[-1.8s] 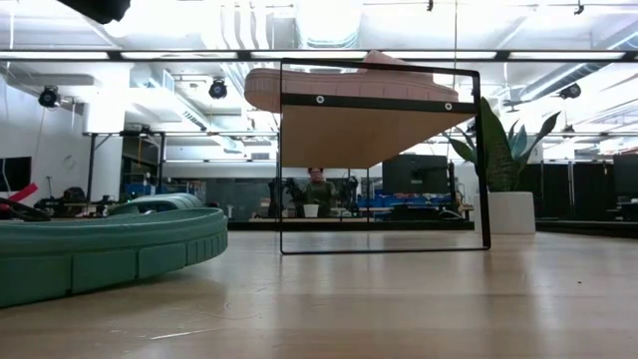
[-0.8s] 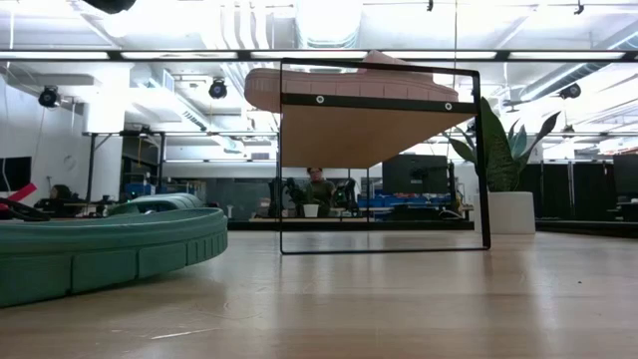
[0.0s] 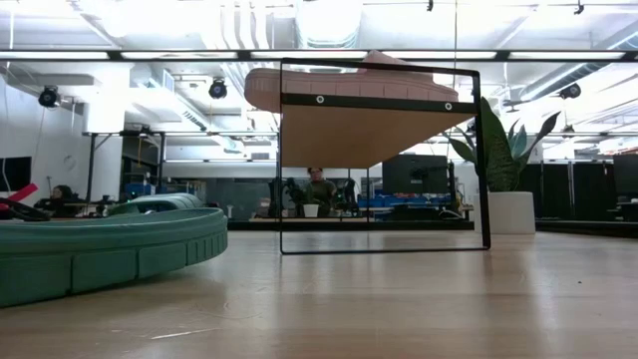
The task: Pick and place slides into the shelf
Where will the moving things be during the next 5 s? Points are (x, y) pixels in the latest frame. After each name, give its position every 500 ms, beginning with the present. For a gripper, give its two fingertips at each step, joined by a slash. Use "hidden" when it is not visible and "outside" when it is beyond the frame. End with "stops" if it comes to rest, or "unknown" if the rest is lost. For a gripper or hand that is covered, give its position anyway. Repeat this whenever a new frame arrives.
pink slide sandal: hidden (248, 3) hidden (124, 2) hidden hidden hidden hidden hidden hidden hidden

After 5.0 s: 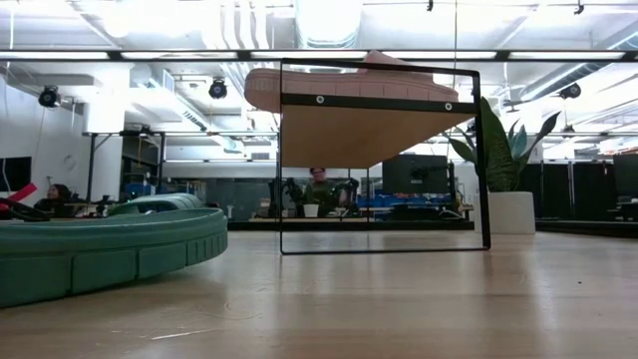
pink slide sandal: hidden hidden hidden hidden hidden (213, 0) (234, 2) (276, 14) (308, 52) (326, 100) (340, 121)
robot's left gripper: outside outside outside outside outside outside outside outside (315, 7)/(315, 7) (331, 68)/(331, 68) (353, 93)/(353, 93)

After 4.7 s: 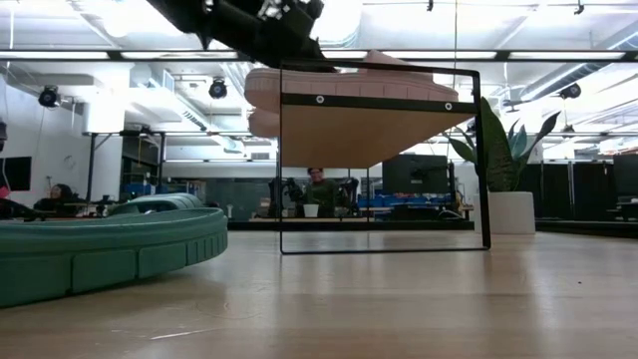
robot's left gripper: (342, 84)/(342, 84) (349, 95)/(349, 95) (350, 86)/(350, 86) (354, 83)/(354, 83) (361, 95)/(361, 95) (356, 98)/(356, 98) (358, 91)/(354, 99) (345, 55)/(336, 73) (279, 75)/(271, 85) (226, 113)/(221, 117) (178, 166)/(175, 175)

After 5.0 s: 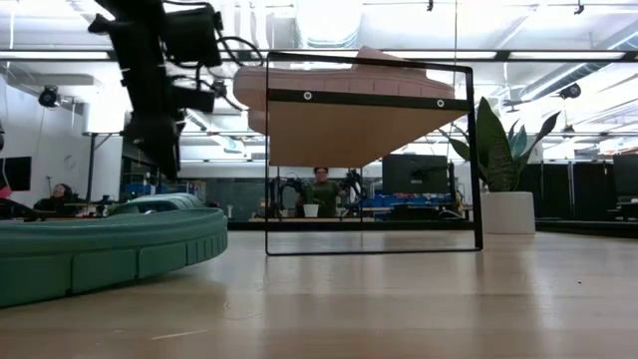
green slide sandal: (140, 221) (142, 221) (144, 221) (146, 221) (155, 217) (167, 168) (175, 108) (191, 60) (299, 12) (315, 38) (320, 89)
robot's left gripper: (178, 166)/(175, 175) (170, 167)/(163, 179) (170, 185)/(161, 205) (170, 184)/(160, 205) (156, 190)/(155, 191) (173, 133)/(173, 134) (180, 68)/(180, 68) (199, 22)/(199, 22) outside (296, 14)/(296, 14) (312, 67)/(312, 67)

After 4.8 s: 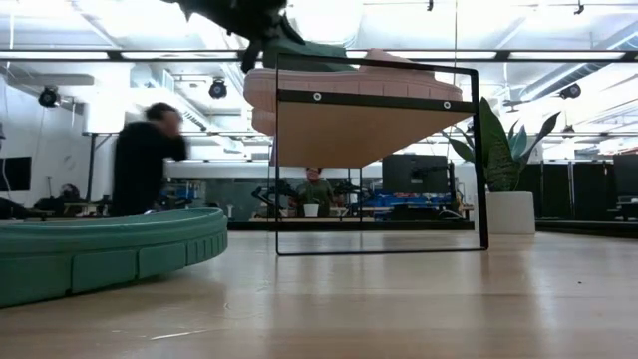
green slide sandal: (324, 72) (313, 114) (310, 126) (308, 132) (307, 140) stops
robot's left gripper: (310, 50)/(310, 50) (305, 88)/(305, 88) (293, 106)/(293, 106) (293, 104)/(287, 116) (291, 102)/(284, 122) (276, 103)/(268, 123) (278, 94)/(271, 109) (278, 105)/(277, 106) (281, 119)/(281, 119) (293, 136)/(293, 136) (298, 132)/(298, 132)

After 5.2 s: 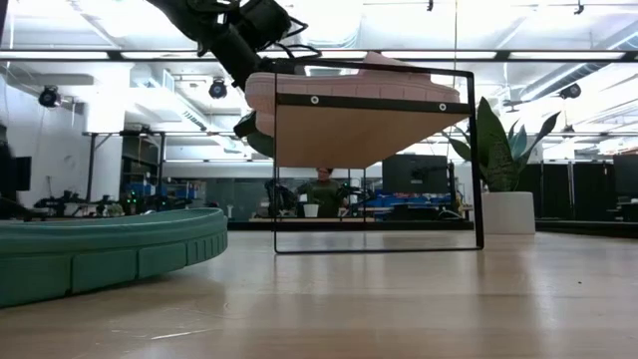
robot's left gripper: (297, 133)/(297, 133) (296, 118)/(296, 118) (274, 113)/(273, 116) (250, 127)/(250, 127) (246, 137)/(246, 137) (254, 142)/(254, 142) (253, 144)/(253, 144) (223, 145)/(221, 147) (219, 138)/(217, 139) (182, 113)/(180, 108) (60, 95)/(2, 29)

